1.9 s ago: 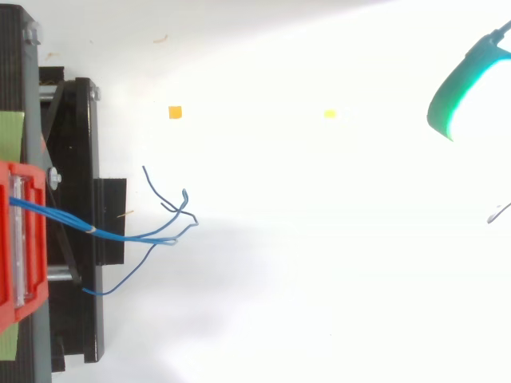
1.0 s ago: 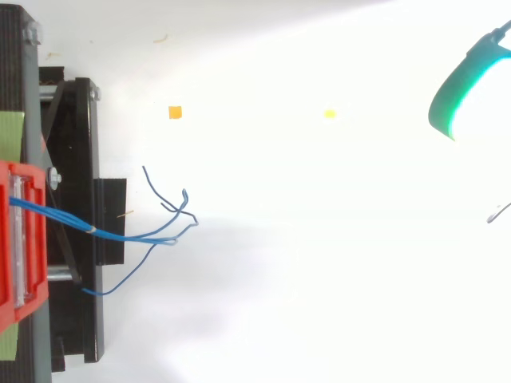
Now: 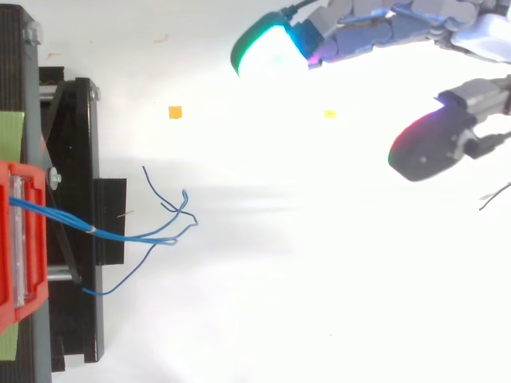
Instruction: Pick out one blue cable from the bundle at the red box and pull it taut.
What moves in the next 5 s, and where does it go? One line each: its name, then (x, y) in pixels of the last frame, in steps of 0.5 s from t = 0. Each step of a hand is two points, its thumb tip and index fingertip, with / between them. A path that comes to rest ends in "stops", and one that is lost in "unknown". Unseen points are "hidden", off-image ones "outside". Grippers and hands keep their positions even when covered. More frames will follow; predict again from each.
robot hand: (387, 160)/(257, 82) (272, 166)/(184, 92) (228, 234)/(135, 167) (210, 277)/(125, 206) (174, 280)/(102, 220) (164, 281)/(99, 231) (162, 283)/(102, 242) (160, 286)/(105, 253) (157, 280)/(108, 252) (154, 274)/(111, 252) (152, 274)/(109, 253)

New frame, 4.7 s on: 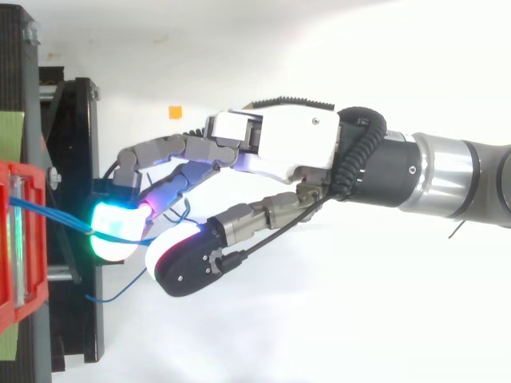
robot hand: (153, 272)/(113, 251) (151, 276)/(107, 254) (152, 279)/(103, 253) (149, 281)/(97, 250) (136, 282)/(88, 253) (129, 283)/(84, 257) (122, 282)/(79, 265) (117, 282)/(76, 271) (117, 286)/(81, 275) (121, 277)/(90, 272) (125, 268)/(100, 268)

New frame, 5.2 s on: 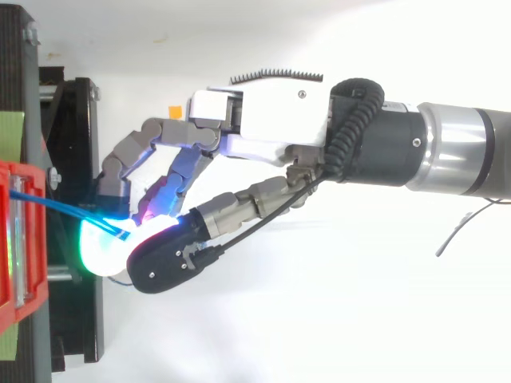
blue cable bundle: (134, 234) (133, 232) (135, 230) (137, 229) (139, 227) (141, 221) (142, 220) (143, 219) (143, 216) (142, 207) (141, 199)
robot hand: (128, 270)/(102, 267) (147, 284)/(112, 268) (139, 264)/(115, 266) (133, 270)/(111, 264) (150, 282)/(119, 261) (129, 251)/(115, 258) (126, 247)/(116, 258) (123, 243)/(117, 259) (120, 237)/(119, 258) (119, 223)/(121, 250) (121, 210)/(123, 239)

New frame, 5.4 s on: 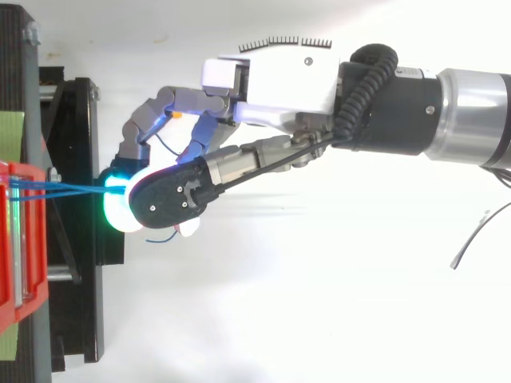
blue cable bundle: (141, 191) (144, 182) (149, 184) (151, 189) (152, 189) (152, 189) (153, 189) (153, 189) (152, 188) (155, 192) (157, 195)
robot hand: (128, 203)/(125, 223) (133, 194)/(127, 210) (142, 208)/(131, 212) (155, 225)/(140, 218) (173, 246)/(144, 225) (174, 249)/(144, 227) (171, 246)/(143, 228) (168, 243)/(142, 228) (141, 199)/(141, 227) (145, 216)/(145, 227) (152, 228)/(145, 227)

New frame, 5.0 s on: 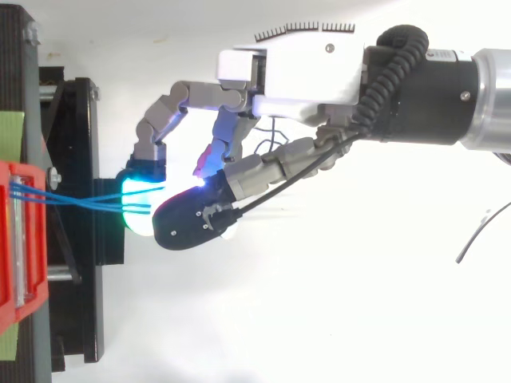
blue cable bundle: (157, 195) (161, 203) (164, 211) (164, 217) (165, 218) (164, 221) (163, 223) (160, 227) (155, 231) stops
robot hand: (152, 228)/(145, 227) (170, 247)/(145, 231) (177, 253)/(149, 231) (184, 259)/(154, 233) (187, 261)/(156, 235) (187, 261)/(161, 236) (187, 261)/(166, 236) (187, 261)/(161, 237) (187, 260)/(150, 238) (187, 261)/(141, 238) (180, 259)/(140, 235)

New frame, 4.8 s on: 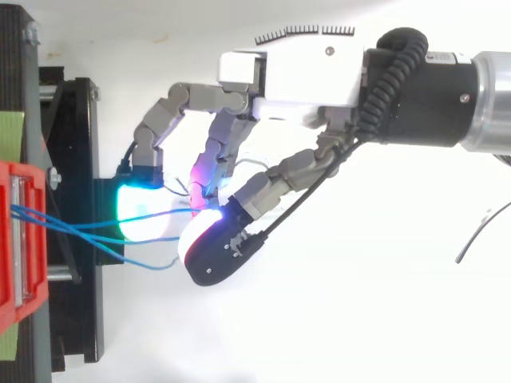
robot hand: (185, 263)/(142, 235) (172, 254)/(137, 235) (168, 256)/(137, 241) (168, 255)/(140, 244) (151, 226)/(139, 241) (148, 212)/(142, 234) (155, 221)/(146, 229) (156, 224)/(147, 229) (155, 225)/(148, 231) (155, 226)/(148, 232) (162, 235)/(150, 233)

